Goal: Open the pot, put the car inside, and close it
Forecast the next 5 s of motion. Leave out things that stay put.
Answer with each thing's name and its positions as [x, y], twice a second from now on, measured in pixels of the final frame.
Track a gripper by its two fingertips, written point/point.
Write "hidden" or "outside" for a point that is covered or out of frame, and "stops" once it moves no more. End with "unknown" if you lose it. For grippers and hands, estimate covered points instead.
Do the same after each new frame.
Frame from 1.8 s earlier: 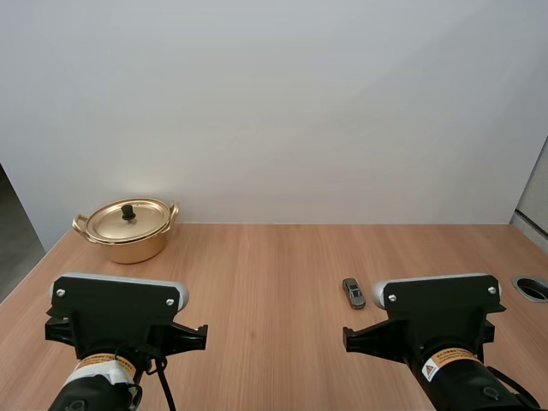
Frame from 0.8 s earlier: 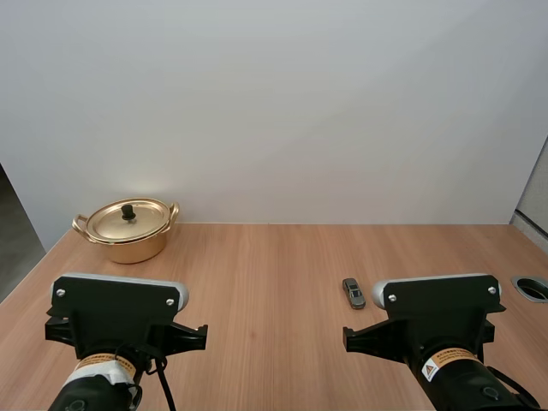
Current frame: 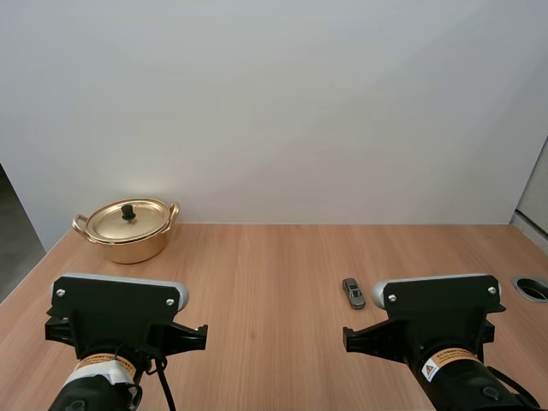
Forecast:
gold pot lid with black knob: [128, 220] [128, 220] [128, 220] [128, 220] [128, 220] [128, 220] [128, 220] [128, 220] [128, 220] [127, 215] [111, 154]
robot's left gripper: [149, 294]/[149, 294] [147, 280]/[147, 280] [48, 173]/[48, 173] [24, 122]/[24, 122] outside [42, 133]/[86, 141] [82, 172]/[118, 177] [96, 192]/[127, 197] [112, 205]/[140, 208] [121, 213]/[135, 214] [114, 144]/[129, 145]
robot's right gripper: [392, 300]/[392, 300] [392, 299]/[392, 299] [434, 236]/[434, 236] [450, 233]/[450, 233] [410, 258]/[410, 258] [410, 259]/[410, 259] [415, 261]/[415, 261] [425, 262]/[425, 262] [428, 262]/[428, 262] [428, 262]/[428, 262] [423, 256]/[423, 256]

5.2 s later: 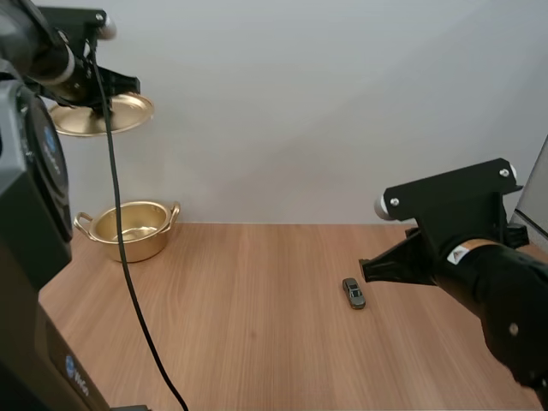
gold pot lid with black knob: [100, 115] [65, 19] [61, 0] [58, 0] hidden hidden hidden hidden hidden hidden [53, 66]
gold two-handled pot: [130, 231] [130, 231] [130, 231] [130, 231] [130, 231] [132, 237] [135, 246] [135, 247] [134, 245] [132, 237] [130, 231]
small gray toy car: [354, 293] [354, 293] [354, 293] [354, 293] [344, 263] [273, 240] [164, 225] [145, 225] hidden hidden hidden
robot's left gripper: [88, 99]/[106, 100] outside outside outside outside outside outside outside outside outside [12, 40]/[43, 45]
robot's right gripper: [413, 236]/[413, 236] [369, 222]/[407, 213] [339, 263]/[370, 256] [338, 288]/[365, 282] [345, 285]/[360, 280] [253, 203]/[266, 198] [133, 197]/[147, 189] [125, 212]/[137, 205] [130, 226]/[142, 217] [126, 208]/[139, 198] [182, 166]/[182, 166]

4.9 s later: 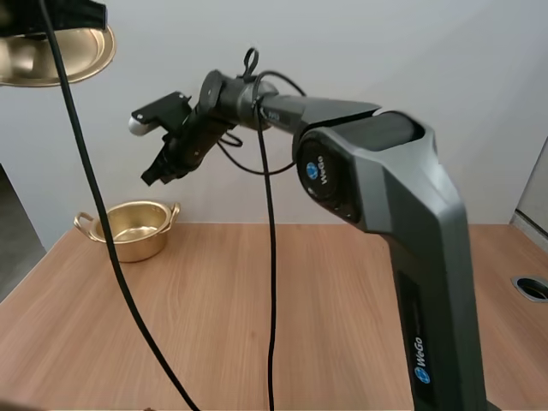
gold pot lid with black knob: [45, 51] [83, 127] [112, 185] [124, 210] [129, 217] [135, 218] [140, 218] stops
robot's left gripper: outside/[30, 13] [66, 129]/[86, 129] [113, 178]/[128, 180] [117, 197]/[131, 199] [121, 205]/[134, 206] [129, 212]/[142, 212] [119, 188]/[152, 189] [131, 145]/[168, 135] [142, 163]/[187, 158] [140, 127]/[201, 126] [135, 141]/[202, 142]
robot's right gripper: [165, 174]/[165, 174] [270, 107]/[270, 107] outside outside outside outside outside outside [357, 24]/[357, 24] [385, 61]/[385, 61] [427, 74]/[427, 74]

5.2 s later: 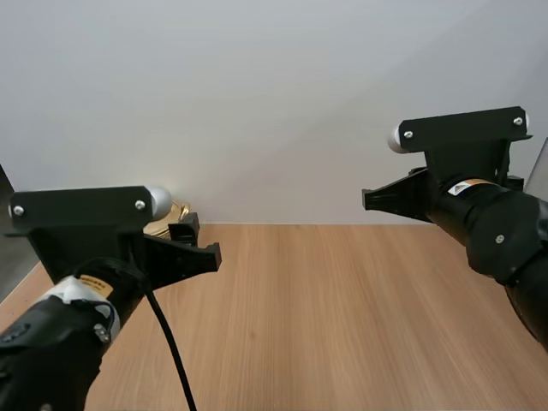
robot's left gripper: [139, 213]/[197, 211] [121, 282]/[176, 280] [120, 291]/[174, 288] [119, 289]/[173, 286] [144, 288]/[148, 288] stops
robot's right gripper: [416, 177]/[416, 177] [411, 220]/[411, 220] [417, 284]/[417, 284] [418, 286]/[418, 286] [420, 282]/[420, 282] [413, 276]/[413, 276] [412, 275]/[412, 275] [402, 258]/[402, 258] [378, 299]/[378, 299] [382, 300]/[382, 300] [394, 298]/[394, 298]

